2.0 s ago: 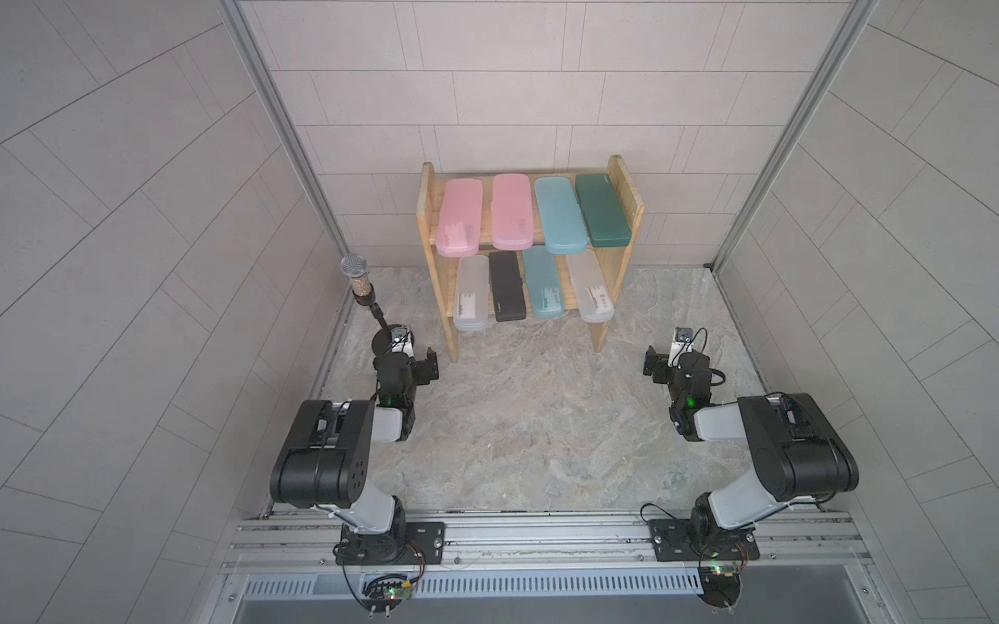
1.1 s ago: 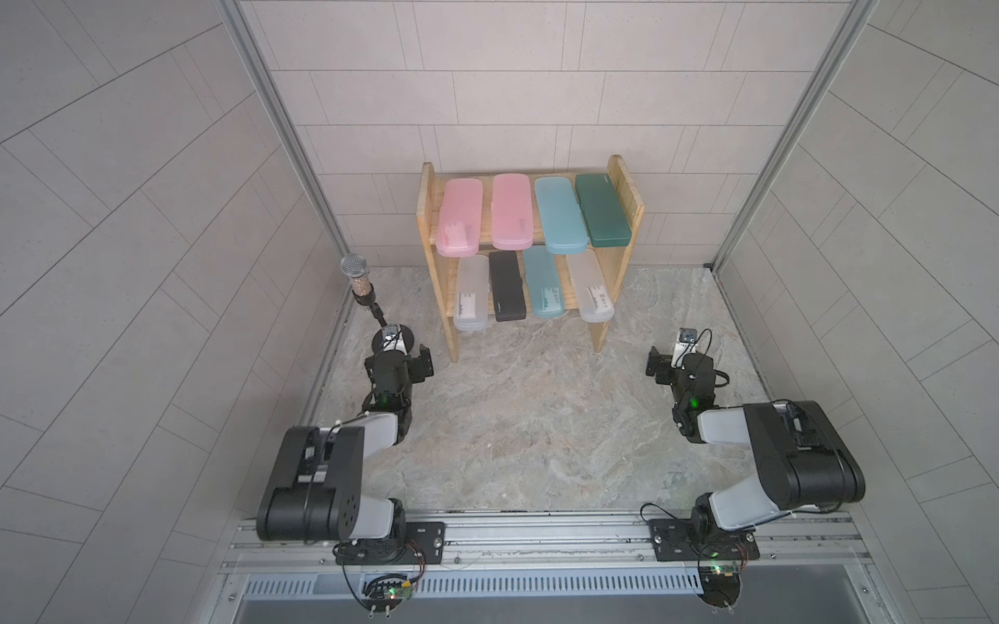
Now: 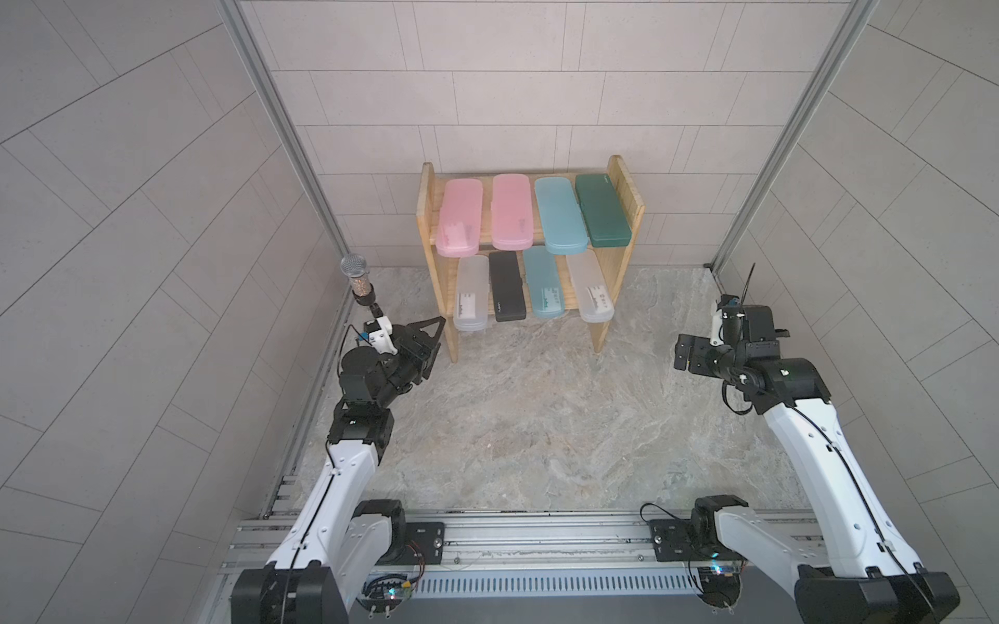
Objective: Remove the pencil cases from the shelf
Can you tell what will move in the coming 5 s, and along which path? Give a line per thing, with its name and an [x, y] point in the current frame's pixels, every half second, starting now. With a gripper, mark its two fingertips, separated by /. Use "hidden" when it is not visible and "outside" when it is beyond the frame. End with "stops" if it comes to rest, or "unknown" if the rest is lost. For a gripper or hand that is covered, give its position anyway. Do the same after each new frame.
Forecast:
clear pencil case: [473, 292] [473, 292] [473, 292] [473, 292] [470, 296] [465, 321] [463, 328] [460, 336] stops
left gripper: [446, 318]/[439, 317] [462, 315]/[456, 314] [465, 310]/[459, 307] [464, 310]/[459, 309] [460, 317]/[456, 314] [454, 348]/[450, 345] [450, 362]/[445, 359] [446, 374]/[441, 371] stops
right gripper: [679, 335]/[676, 367] [674, 332]/[671, 363] [673, 329]/[671, 360] [676, 329]/[673, 360] [676, 329]/[673, 362] [662, 337]/[667, 363] [551, 334]/[563, 361] [471, 331]/[488, 358] [445, 330]/[460, 356] [438, 333]/[451, 357] [434, 334]/[446, 357]

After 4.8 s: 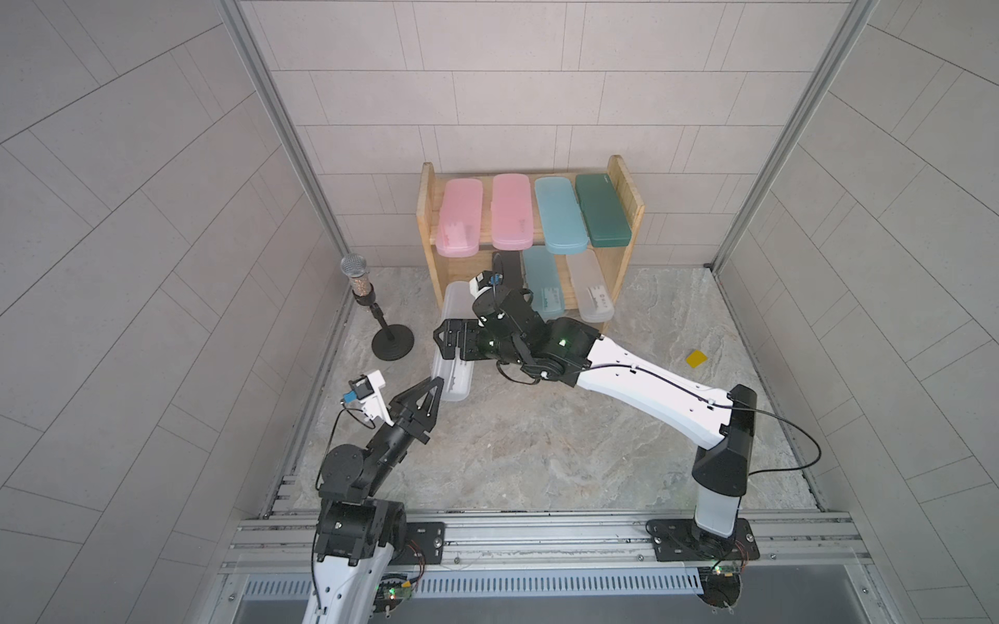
clear pencil case: [456, 340] [457, 343] [496, 362] [583, 388] [643, 387] [659, 378] stops
left gripper: [443, 379]/[437, 376] [445, 380]/[436, 377] [445, 379]/[429, 376] [448, 365]/[422, 367] [450, 355]/[419, 358] [450, 355]/[418, 357] [451, 358]/[419, 359] [451, 361]/[419, 363] [450, 361]/[418, 363] [455, 349]/[428, 352] [483, 328]/[457, 329]
right gripper: [434, 334]/[446, 357] [435, 335]/[446, 357] [474, 355]/[485, 376] [562, 379]/[572, 396] [623, 378]/[649, 386] [639, 372]/[677, 374] [643, 373]/[681, 373] [642, 373]/[680, 373] [643, 370]/[681, 372] [653, 344]/[677, 353] [659, 323]/[670, 339]

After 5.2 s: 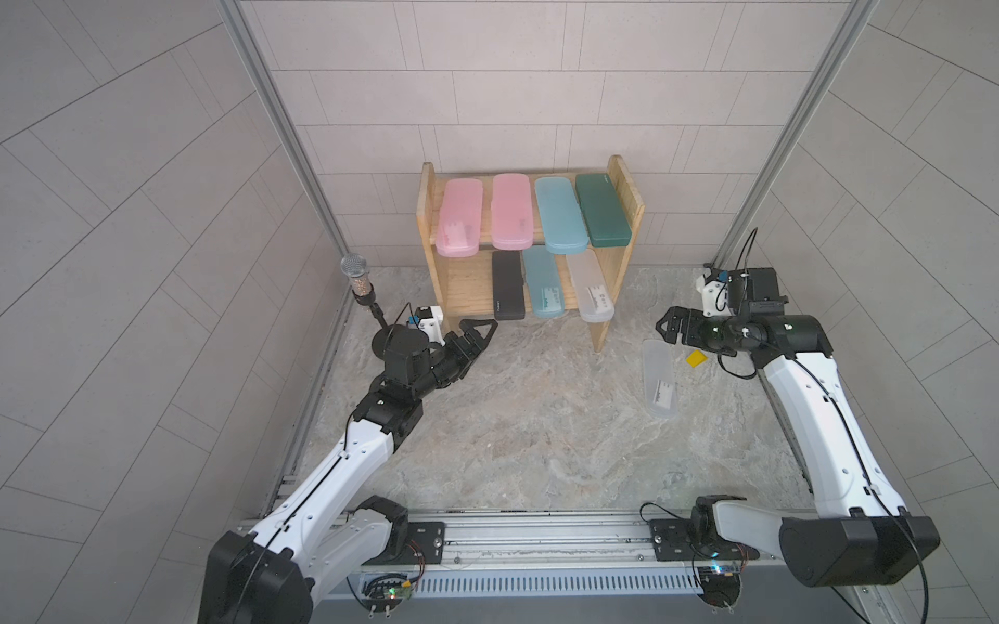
black pencil case: [507, 284] [507, 284] [507, 284] [507, 284] [506, 283] [498, 293] [484, 312] [473, 323] [462, 334] stops
left gripper: [498, 321]/[470, 320] [498, 312]/[475, 312] [505, 307]/[483, 303] [508, 306]/[490, 299] [504, 313]/[496, 305] [495, 324]/[490, 317] [481, 348]/[476, 342] [471, 363]/[465, 359] [460, 379]/[454, 376] stops
right gripper: [656, 324]/[668, 342] [656, 326]/[668, 343] [658, 317]/[671, 334] [659, 313]/[673, 330] [658, 315]/[672, 332] [642, 315]/[657, 335] [578, 325]/[595, 349] [514, 325]/[529, 351] [450, 326]/[462, 353] [443, 332]/[453, 356] [442, 338]/[452, 360]

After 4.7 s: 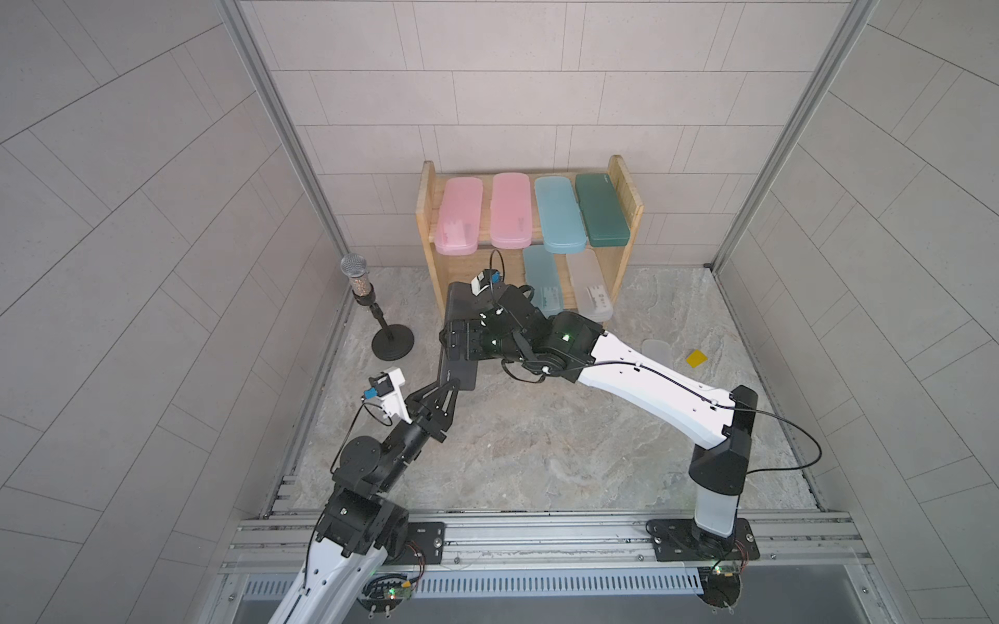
black pencil case: [460, 335] [465, 341] [510, 364] [614, 412] [627, 388] [630, 375] [630, 385] [630, 393] stops
left gripper: [457, 381]/[451, 378] [459, 383]/[445, 377] [461, 382]/[441, 376] [462, 379]/[439, 376] [461, 379]/[438, 376] [460, 380]/[437, 377] [460, 382]/[436, 379] [461, 380]/[437, 379] [473, 369]/[450, 374] [523, 354]/[501, 355] [545, 329]/[524, 327]
right gripper: [440, 334]/[450, 357] [443, 341]/[453, 362] [487, 363]/[499, 381] [594, 407]/[606, 422] [608, 386]/[632, 394] [611, 373]/[645, 377] [612, 383]/[646, 385] [613, 383]/[647, 387] [619, 366]/[641, 377] [641, 353]/[649, 373] [656, 340]/[663, 362]

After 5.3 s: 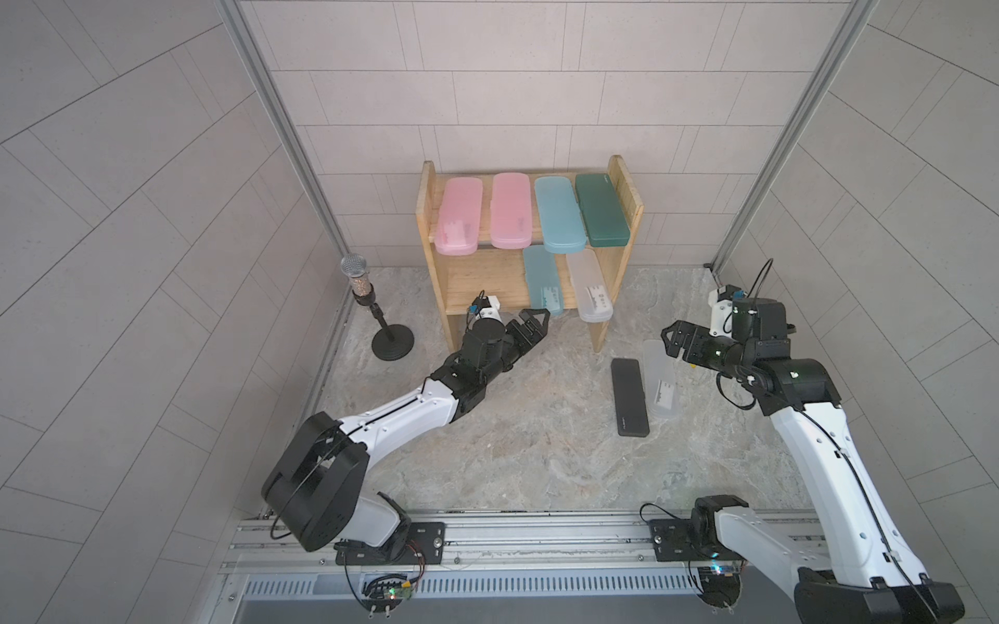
translucent teal pencil case: [542, 281] [542, 281] [542, 281] [530, 297] [515, 320] [503, 339] [495, 345] [491, 346] [490, 346] [519, 364] [589, 413]
left gripper: [549, 310]/[529, 309] [550, 304]/[532, 300] [550, 299]/[537, 295] [533, 325]/[526, 322] [511, 357]/[506, 354] [493, 383]/[489, 380] [486, 392]/[481, 388] [481, 392]/[476, 388] [479, 392]/[473, 388] [479, 391]/[462, 389] [476, 389]/[456, 389]
right gripper: [662, 332]/[670, 354] [664, 334]/[672, 356] [665, 335]/[674, 357] [639, 336]/[652, 359] [603, 337]/[622, 361] [533, 338]/[553, 362] [482, 334]/[500, 358] [475, 338]/[490, 359] [469, 343]/[483, 362] [498, 363]/[511, 381] [569, 411]/[579, 425]

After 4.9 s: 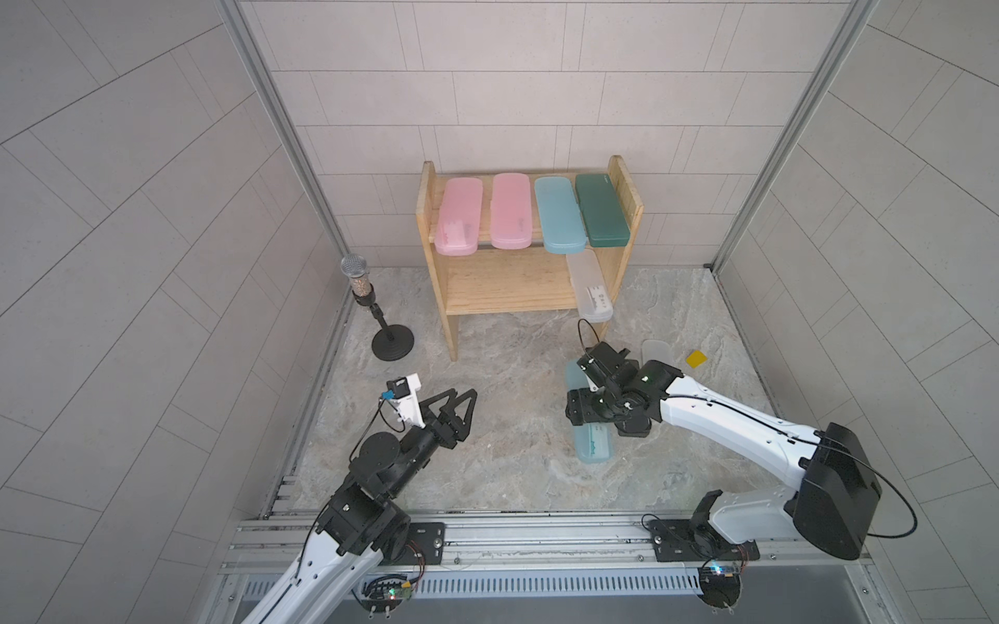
left gripper: [476, 390]/[456, 390] [478, 387]/[456, 387] [476, 388]/[454, 387] [476, 388]/[453, 387] [476, 388]/[453, 388] [489, 383]/[469, 387] [544, 339]/[521, 339] [580, 314]/[555, 310] [595, 303]/[571, 300] [597, 301]/[577, 298] [596, 302]/[584, 299]
right gripper: [567, 410]/[576, 424] [578, 416]/[589, 426] [582, 412]/[613, 413] [584, 410]/[618, 410] [582, 406]/[621, 404] [592, 375]/[604, 392] [638, 342]/[651, 362] [655, 330]/[671, 352] stops

